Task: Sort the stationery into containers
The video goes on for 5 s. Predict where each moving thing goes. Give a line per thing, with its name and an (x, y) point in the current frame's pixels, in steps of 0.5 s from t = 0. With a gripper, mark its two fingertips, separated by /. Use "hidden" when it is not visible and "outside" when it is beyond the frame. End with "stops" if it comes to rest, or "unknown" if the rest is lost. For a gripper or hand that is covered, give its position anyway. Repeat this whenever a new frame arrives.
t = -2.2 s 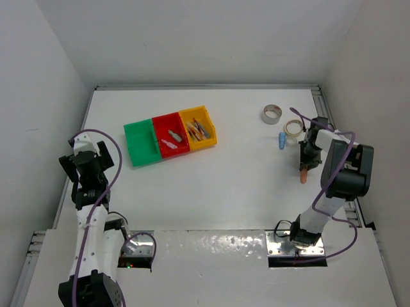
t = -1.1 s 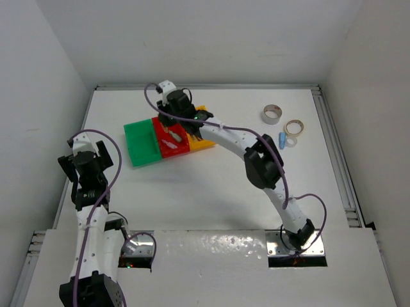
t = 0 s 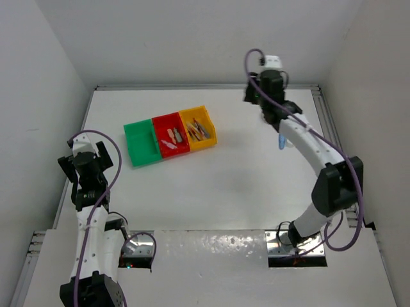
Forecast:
blue mini highlighter: (282, 141) (282, 141) (279, 139) (271, 136) (246, 136) (213, 138) (180, 141) (175, 141) stops
wide greyish tape roll: (272, 114) (272, 114) (272, 114) (272, 114) (272, 114) (272, 114) (272, 114) (271, 113) (270, 112) (272, 112) (257, 115)
robot's left gripper: (75, 165)/(99, 155) (76, 165)/(99, 155) (76, 165)/(99, 155) (75, 165)/(99, 155) (75, 165)/(99, 155) (74, 165)/(98, 154) (74, 164)/(98, 154) (76, 166)/(99, 157) (76, 169)/(98, 160) (76, 170)/(99, 160) (88, 147)/(108, 144)
robot's right gripper: (244, 91)/(253, 91) (278, 144)/(288, 148) (280, 139)/(287, 142) (280, 140)/(284, 141) (187, 104)/(190, 103) (169, 134)/(172, 133) (178, 119)/(178, 119) (276, 87)/(285, 93) (275, 109)/(281, 112) (284, 112)/(288, 115) (281, 118)/(281, 118)

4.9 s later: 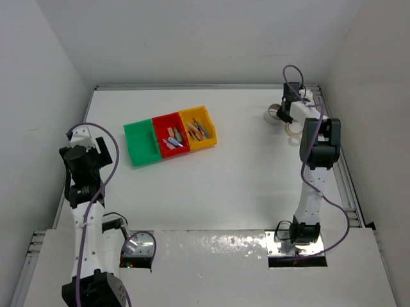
wide greyish tape roll: (274, 114) (200, 117) (164, 131) (156, 139) (150, 144) (142, 142) (141, 136) (142, 135) (141, 143) stops
robot's left gripper: (82, 156)/(102, 150) (128, 135)/(143, 138) (144, 132)/(159, 137) (141, 132)/(147, 134) (145, 138)/(145, 138) (129, 140)/(129, 140) (131, 129)/(131, 129) (131, 133)/(131, 133) (131, 138)/(142, 138) (130, 112)/(145, 111) (117, 103)/(133, 101)
robot's right gripper: (283, 118)/(283, 118) (214, 104)/(214, 104) (167, 126)/(167, 126) (163, 130)/(163, 130) (157, 135)/(165, 131) (186, 112)/(201, 109) (214, 114)/(228, 113) (227, 106)/(242, 107) (235, 104)/(251, 105) (281, 120)/(291, 126) (305, 122)/(312, 128)

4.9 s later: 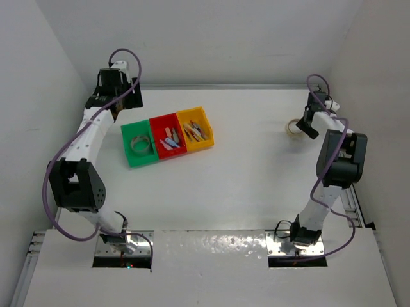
beige masking tape roll: (295, 127) (296, 128) (290, 124) (223, 98) (162, 115) (138, 132) (138, 133) (138, 135) stops
robot's left gripper: (125, 102)/(140, 100) (107, 112)/(123, 110) (102, 114)/(118, 111) (92, 117)/(111, 114) (78, 125)/(98, 119) (83, 126)/(102, 121) (81, 124)/(102, 119) (82, 125)/(102, 120) stops
robot's right gripper: (303, 129)/(310, 134) (301, 126)/(308, 132) (306, 132)/(306, 132) (269, 100)/(269, 100) (147, 119)/(147, 119) (147, 126)/(147, 126) (145, 134)/(146, 134) (138, 134)/(145, 133) (260, 103)/(265, 105) (303, 144)/(308, 148) (302, 139)/(306, 142)

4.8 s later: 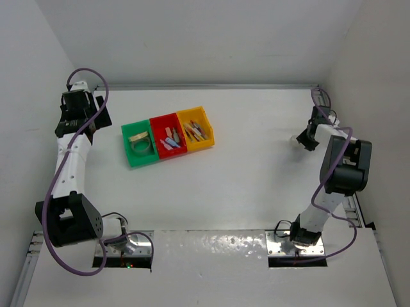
small clear tape roll: (296, 141) (296, 141) (295, 141) (295, 141) (294, 142) (275, 131) (216, 115) (175, 133) (175, 133) (176, 133) (164, 135)
robot's left gripper: (85, 124)/(105, 119) (85, 124)/(105, 119) (85, 124)/(105, 119) (85, 124)/(105, 119) (85, 124)/(105, 119) (85, 124)/(104, 119) (129, 108)/(146, 110) (160, 119)/(175, 123) (163, 124)/(173, 128) (170, 128)/(174, 129) (169, 128)/(171, 128)
robot's right gripper: (301, 142)/(305, 146) (303, 137)/(307, 141) (298, 139)/(302, 143) (297, 136)/(301, 141) (298, 141)/(301, 146) (298, 143)/(298, 143) (209, 102)/(209, 102) (178, 126)/(178, 126) (179, 128)/(179, 128) (178, 127)/(178, 127) (173, 127)/(179, 126)

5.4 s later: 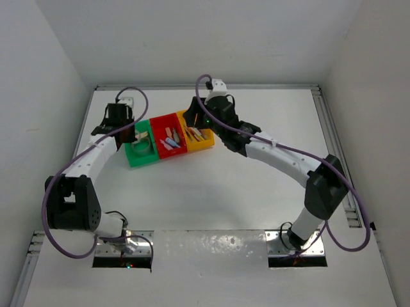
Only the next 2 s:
small clear tape roll: (136, 137) (141, 144) (141, 147) (141, 149) (142, 150)
robot's left gripper: (132, 136)/(133, 136) (134, 145)/(136, 145) (132, 145)/(142, 146) (117, 115)/(134, 114) (69, 152)/(87, 146)
robot's right gripper: (184, 114)/(195, 114) (196, 118)/(207, 118) (205, 114)/(216, 115) (239, 114)/(259, 118) (295, 137)/(312, 150)

